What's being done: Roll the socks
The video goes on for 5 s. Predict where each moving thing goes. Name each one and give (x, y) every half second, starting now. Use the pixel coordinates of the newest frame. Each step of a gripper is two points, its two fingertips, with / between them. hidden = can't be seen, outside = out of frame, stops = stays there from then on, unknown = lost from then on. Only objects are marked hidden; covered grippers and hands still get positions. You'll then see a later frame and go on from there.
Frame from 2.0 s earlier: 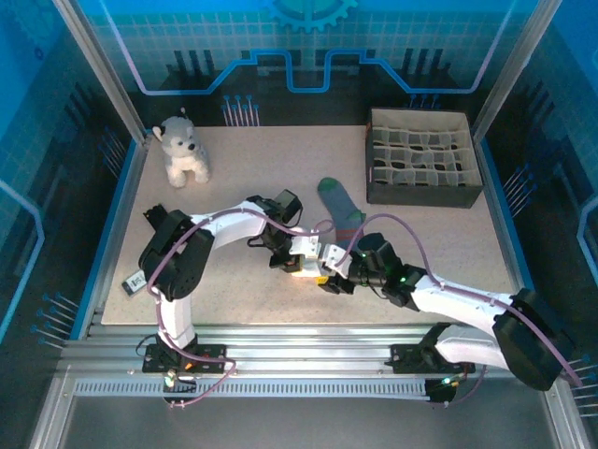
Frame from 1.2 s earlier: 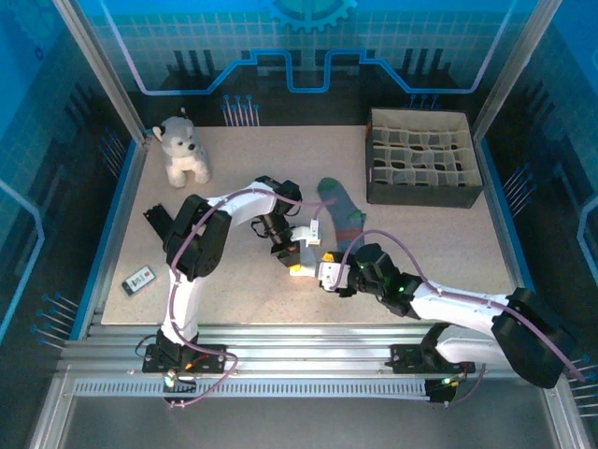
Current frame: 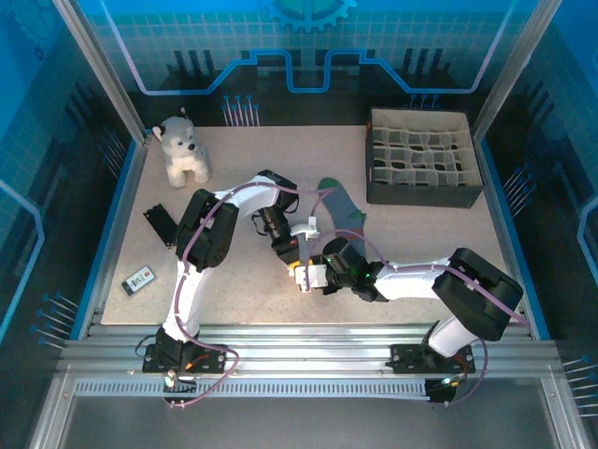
white sock: (303, 257) (303, 258) (301, 262) (300, 268) (302, 271) (302, 271) (302, 271) (304, 271) (307, 270) (310, 268) (313, 266)
robot's left gripper: (296, 267)/(296, 267) (294, 266)/(294, 266) (292, 252)/(294, 255) (281, 250)/(286, 252) (291, 276)/(295, 282) (287, 273)/(292, 281) (293, 278)/(298, 287) (297, 275)/(302, 285) (298, 269)/(303, 277) (302, 266)/(307, 270) (302, 266)/(306, 270)
robot's right gripper: (311, 274)/(311, 264) (309, 268)/(309, 268) (312, 279)/(312, 279) (313, 284)/(313, 284) (311, 285)/(311, 284) (312, 283)/(312, 282) (311, 283)/(311, 283) (313, 282)/(313, 282) (312, 277)/(312, 276) (311, 270)/(314, 265) (313, 268)/(318, 264)

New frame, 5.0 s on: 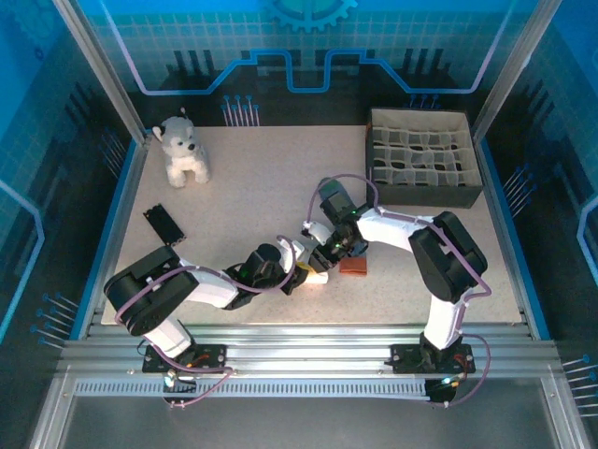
robot's left gripper: (302, 266)/(306, 270) (306, 267)/(310, 270) (306, 267)/(309, 270) (307, 267)/(309, 269) (308, 267)/(310, 268) (308, 267)/(310, 268) (309, 266)/(310, 268) (308, 266)/(309, 267) (301, 265)/(303, 266) (272, 237)/(277, 240) (276, 240)/(280, 252)
robot's right gripper: (313, 268)/(318, 264) (316, 259)/(323, 254) (319, 270)/(321, 269) (322, 262)/(327, 253) (310, 283)/(311, 268) (321, 285)/(321, 268) (319, 283)/(318, 266) (319, 282)/(317, 268) (314, 274)/(313, 272) stops

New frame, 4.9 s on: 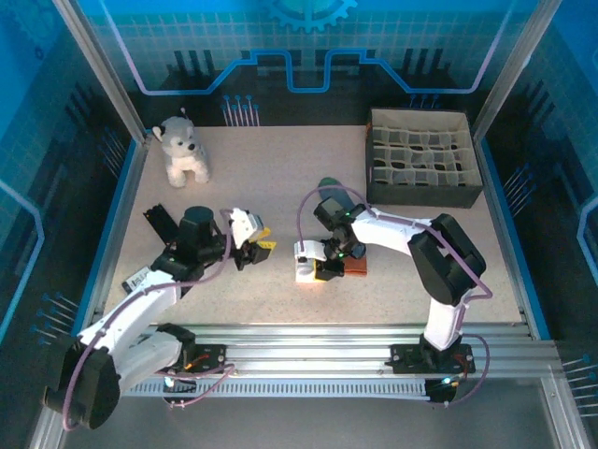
white sock: (308, 264) (310, 265) (311, 267) (312, 268) (314, 267) (320, 262) (324, 261) stops
robot's left gripper: (270, 233)/(275, 244) (291, 276)/(292, 288) (300, 272)/(299, 284) (306, 273)/(305, 284) (308, 278)/(308, 279) (311, 278)/(311, 278) (313, 274)/(313, 274) (317, 271)/(317, 271) (321, 270)/(321, 270) stops
robot's right gripper: (317, 277)/(317, 275) (319, 278)/(319, 276) (319, 278)/(319, 276) (320, 280)/(320, 278) (323, 278)/(323, 277) (323, 261)/(326, 252) (348, 227)/(359, 222) (342, 248)/(355, 251) (332, 261)/(342, 267) (326, 256)/(338, 263) (324, 256)/(335, 262)

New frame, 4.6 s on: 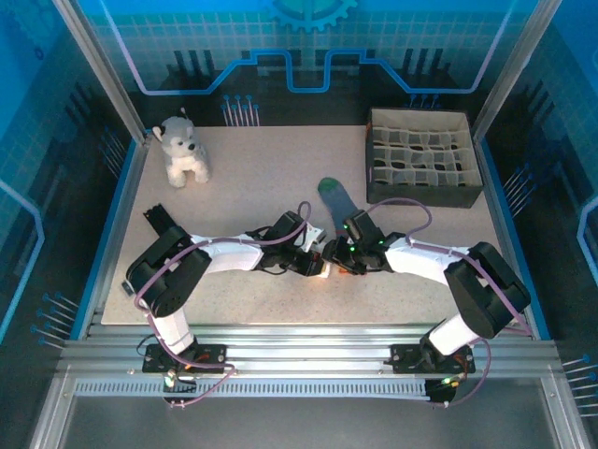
robot's left gripper: (322, 269)/(322, 269) (321, 269)/(321, 269) (321, 269)/(321, 269) (321, 269)/(321, 269) (322, 269)/(322, 269) (321, 268)/(321, 268) (320, 267)/(320, 267) (314, 268)/(317, 268) (295, 255)/(298, 254) (304, 259)/(306, 258) (309, 263)/(313, 259)
robot's right gripper: (326, 256)/(338, 263) (323, 256)/(333, 261) (325, 252)/(338, 258) (335, 263)/(343, 268) (331, 256)/(338, 260) (326, 255)/(334, 260) (324, 256)/(327, 257) stops

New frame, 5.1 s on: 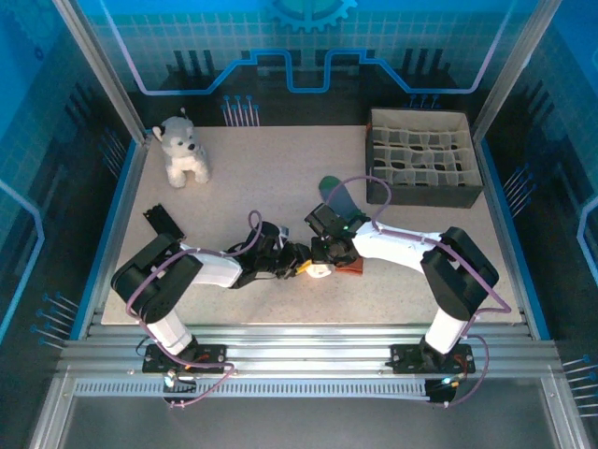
robot's right gripper: (324, 256)/(324, 256) (323, 255)/(325, 255) (319, 249)/(331, 250) (334, 253)/(339, 255) (327, 253)/(334, 257) (325, 254)/(331, 257) (323, 254)/(330, 258) (321, 254)/(329, 258) (319, 254)/(327, 258) (322, 255)/(325, 256) (319, 258)/(328, 261)

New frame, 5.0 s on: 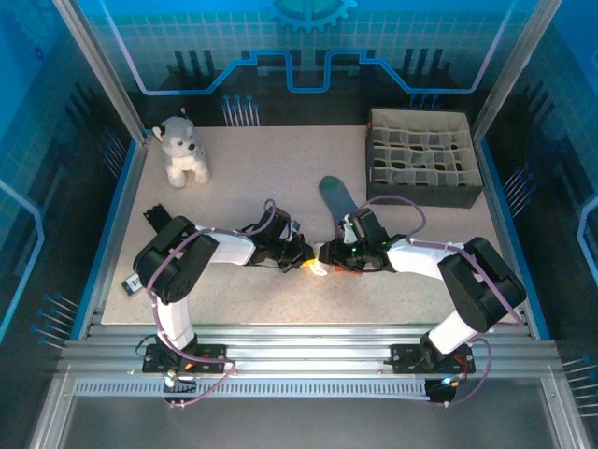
white sock: (319, 258) (319, 259) (317, 260) (316, 261) (315, 261) (316, 261) (316, 261) (315, 261) (324, 223) (347, 184) (375, 160)
robot's left gripper: (314, 261)/(315, 261) (315, 260)/(315, 260) (310, 263)/(311, 262) (295, 265)/(298, 263) (305, 264)/(307, 262) (307, 263)/(307, 263) (299, 270)/(299, 270) (288, 273)/(288, 273) (283, 260)/(283, 260) (299, 225)/(299, 225) (327, 187)/(328, 186)
robot's right gripper: (319, 258)/(328, 261) (318, 259)/(326, 262) (321, 261)/(321, 261) (319, 261)/(320, 261) (314, 263)/(324, 262) (312, 265)/(324, 263) (312, 266)/(324, 264) (313, 266)/(321, 264) (315, 243)/(322, 242) (333, 188)/(336, 186) (372, 168)/(376, 166)

